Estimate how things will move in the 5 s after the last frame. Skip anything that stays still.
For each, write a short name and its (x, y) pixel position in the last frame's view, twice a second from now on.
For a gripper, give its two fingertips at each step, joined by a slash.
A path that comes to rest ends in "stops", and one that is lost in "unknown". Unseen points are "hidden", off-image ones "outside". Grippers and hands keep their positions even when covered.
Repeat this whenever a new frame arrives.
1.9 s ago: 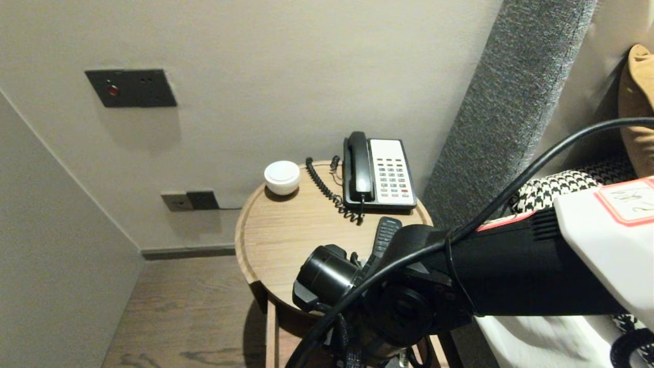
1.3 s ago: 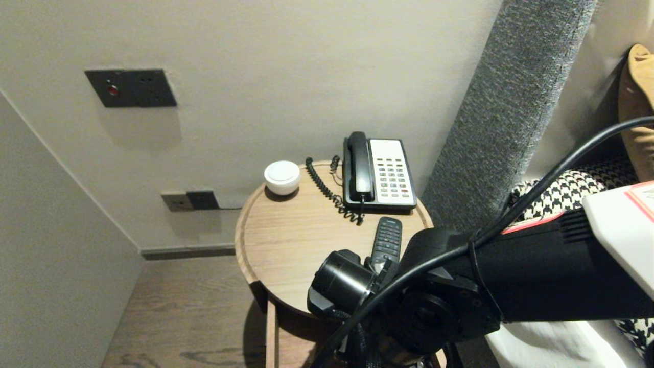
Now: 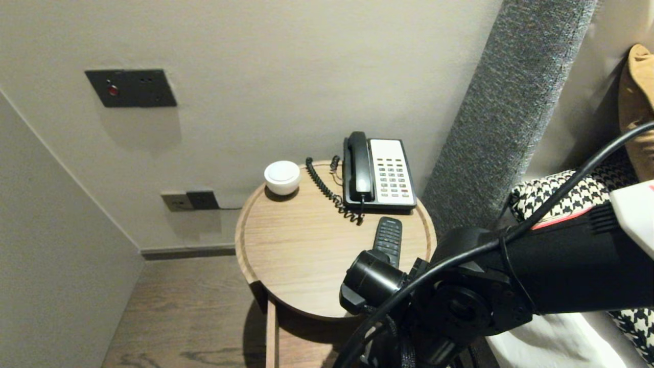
remote with grey and colored buttons: hidden hidden hidden hidden hidden (395, 329) (384, 306) (371, 280) (353, 255) (338, 253) (328, 259)
robot's right gripper: outside (380, 365)/outside (381, 351)/(414, 365) (387, 342)/(421, 356) (392, 327)/(426, 341) (389, 307)/(422, 320) (383, 290)/(415, 305) (367, 252)/(398, 267) (346, 219)/(376, 235) (333, 235)/(359, 251) (322, 242)/(346, 260)

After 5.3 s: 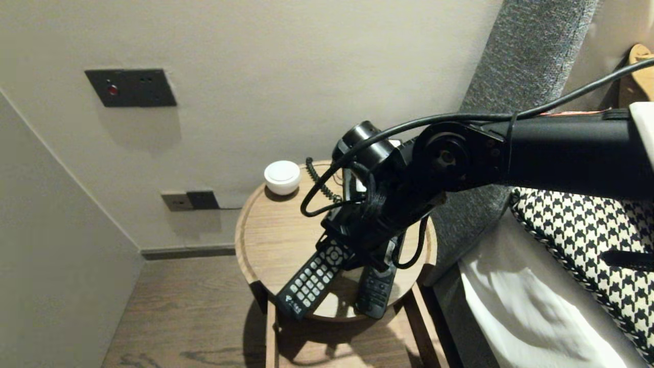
remote with grey and colored buttons: (325, 265) (326, 271) (327, 276) (331, 281) (338, 285) stops
robot's right gripper: (321, 247)/(345, 264) (321, 253)/(345, 270) (321, 259)/(345, 275) (324, 267)/(349, 282) (331, 266)/(358, 278) (332, 270)/(359, 279) (331, 271)/(358, 279) (323, 268)/(362, 279) (316, 259)/(365, 273) (315, 233)/(371, 253) (386, 193)/(414, 207)

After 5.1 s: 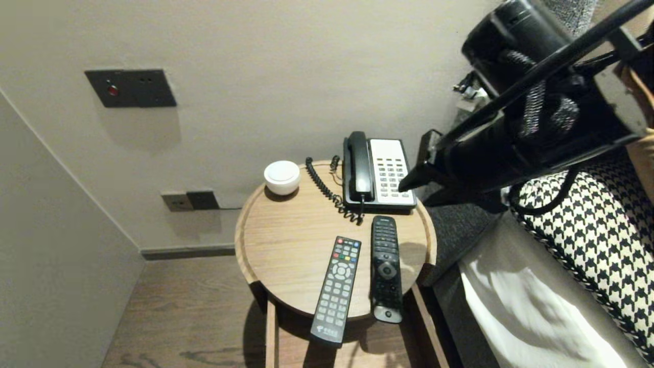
remote with grey and colored buttons: (336, 289) (336, 289) (336, 289) (336, 289) (336, 289) (336, 289) (336, 289) (336, 289) (336, 289) (335, 285) (334, 273)
curved wooden drawer: (349, 356) (349, 356) (349, 356) (349, 356) (349, 356) (349, 356) (349, 356) (347, 350) (342, 326) (339, 303) (337, 289)
robot's right gripper: (402, 189)/(425, 200) (518, 183)/(521, 184) (602, 232)/(605, 232) outside outside outside outside outside (434, 342)/(436, 342) (426, 314)/(428, 314) (419, 297)/(421, 298)

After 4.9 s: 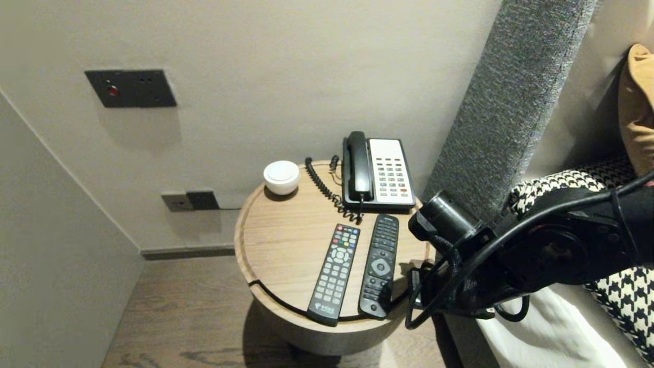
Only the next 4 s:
robot's right gripper: (419, 298)/(421, 298) (419, 297)/(421, 297) (463, 273)/(465, 273) (580, 247)/(582, 248) outside outside outside outside outside

